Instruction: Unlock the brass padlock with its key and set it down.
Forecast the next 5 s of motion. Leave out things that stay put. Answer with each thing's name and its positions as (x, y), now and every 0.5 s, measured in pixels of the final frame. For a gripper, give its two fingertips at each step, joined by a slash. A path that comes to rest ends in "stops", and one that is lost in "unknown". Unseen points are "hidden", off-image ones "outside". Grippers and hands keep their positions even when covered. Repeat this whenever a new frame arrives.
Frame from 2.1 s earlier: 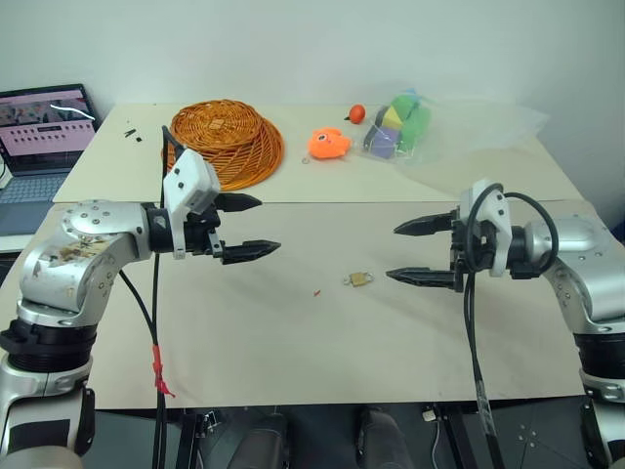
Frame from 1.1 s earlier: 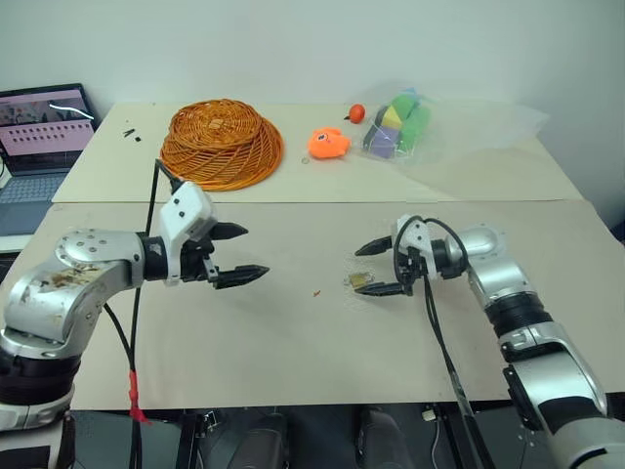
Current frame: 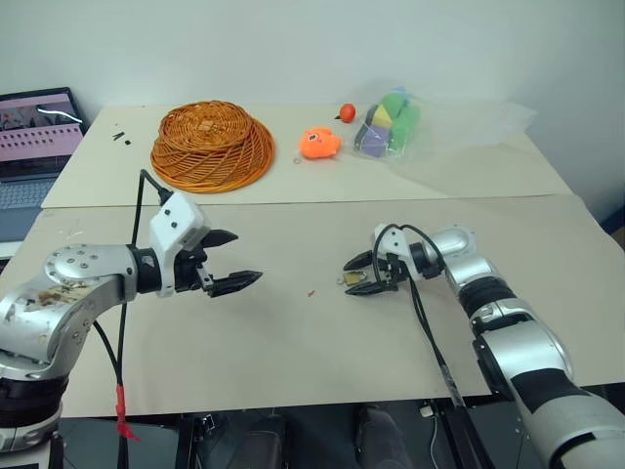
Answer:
brass padlock: (355, 278) (352, 281) (339, 292) (324, 296) (322, 301) (324, 301) (325, 301) (323, 299) (335, 282) (352, 262) (355, 256)
small silver key: (342, 280) (339, 282) (326, 292) (311, 296) (309, 301) (311, 302) (310, 302) (310, 298) (320, 282) (335, 262) (337, 256)
left gripper: (239, 236)/(263, 274) (240, 234)/(265, 271) (254, 234)/(278, 269) (259, 242)/(281, 274) (261, 237)/(282, 270) (260, 236)/(282, 268) (263, 233)/(284, 266) (262, 232)/(283, 265) (272, 239)/(295, 260) (287, 247)/(311, 254) (294, 249)/(309, 249)
right gripper: (343, 269)/(345, 292) (342, 274)/(343, 289) (328, 285)/(329, 302) (313, 288)/(313, 305) (312, 292)/(311, 310) (315, 291)/(315, 312) (321, 291)/(320, 311) (320, 292)/(319, 307) (332, 275)/(331, 291) (348, 254)/(347, 272) (350, 248)/(349, 266)

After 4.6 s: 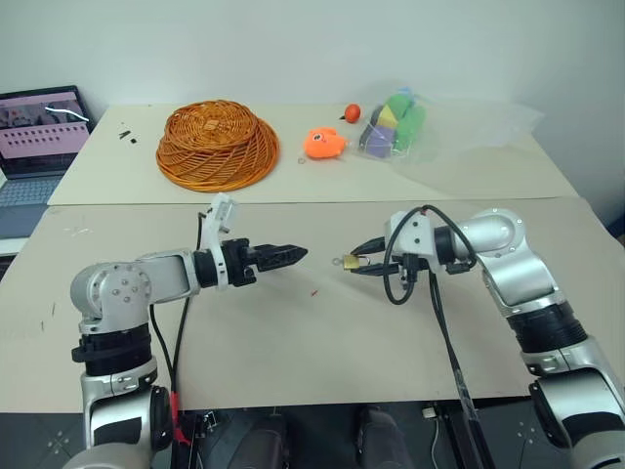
brass padlock: (355, 261) (355, 255) (352, 247) (348, 241) (346, 240) (344, 239) (344, 237) stops
small silver key: (338, 261) (336, 255) (334, 246) (331, 241) (329, 239) (327, 238) (327, 236) stops
left gripper: (291, 249)/(309, 251) (295, 248)/(309, 248) (306, 249)/(316, 248) (314, 249)/(323, 247) (316, 248)/(325, 246) (319, 247)/(327, 245) (323, 239)/(331, 234) (327, 233)/(335, 227) (326, 232)/(329, 228) stops
right gripper: (350, 253)/(350, 271) (350, 247)/(349, 265) (347, 238)/(346, 257) (344, 233)/(343, 252) (342, 231)/(341, 250) (340, 230)/(338, 249) (341, 228)/(339, 247) (342, 226)/(340, 246) stops

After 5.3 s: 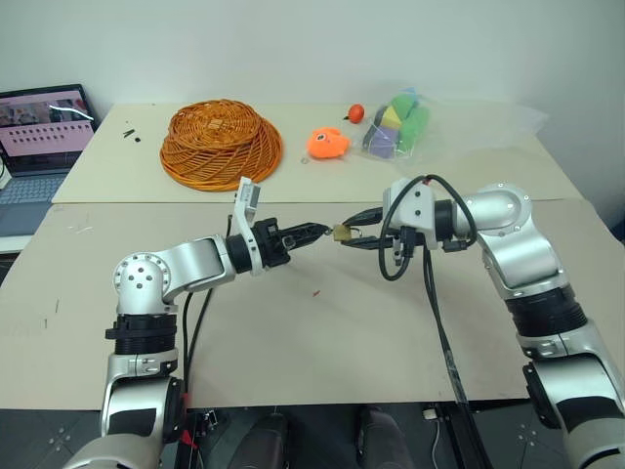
left gripper: (327, 231)/(330, 228) (326, 235)/(329, 232) (325, 239)/(328, 236) (323, 241)/(326, 240) (330, 257)/(341, 257) (326, 235)/(335, 231) (332, 232)/(342, 226) (339, 228)/(349, 221) (342, 226)/(351, 219) stops

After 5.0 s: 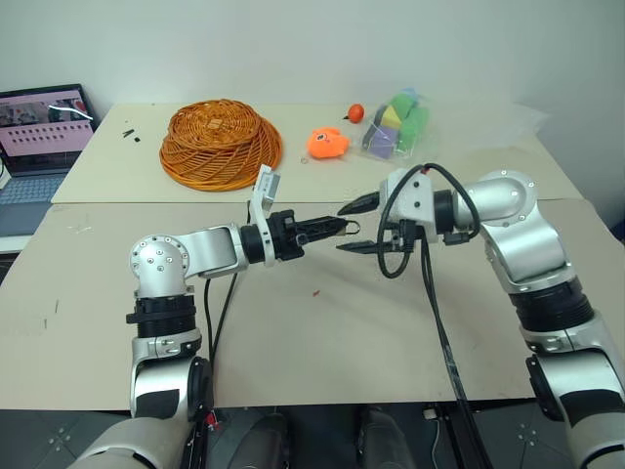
brass padlock: (342, 228) (321, 222) (334, 225) (336, 226) (337, 226) (336, 227) (333, 230) (323, 264) (329, 291) (331, 296) (325, 295)
small silver key: (322, 228) (302, 224) (314, 227) (317, 228) (317, 229) (316, 232) (314, 234) (305, 268) (313, 295) stops
left gripper: (345, 227)/(349, 221) (322, 221)/(326, 216) (336, 224)/(340, 218) (338, 225)/(343, 220) (339, 227)/(344, 221) (338, 228)/(343, 223) (336, 231)/(340, 225) (325, 266)/(329, 262) (332, 293)/(337, 290) (322, 289)/(331, 290) (271, 260)/(290, 267)
right gripper: (337, 214)/(336, 247) (362, 226)/(359, 262) (354, 232)/(352, 239) (348, 229)/(347, 232) (347, 219)/(346, 222) (346, 214)/(346, 218) (347, 207)/(347, 211) (365, 195)/(364, 200) (375, 224)/(373, 245) (377, 229)/(378, 283) (376, 236)/(378, 288)

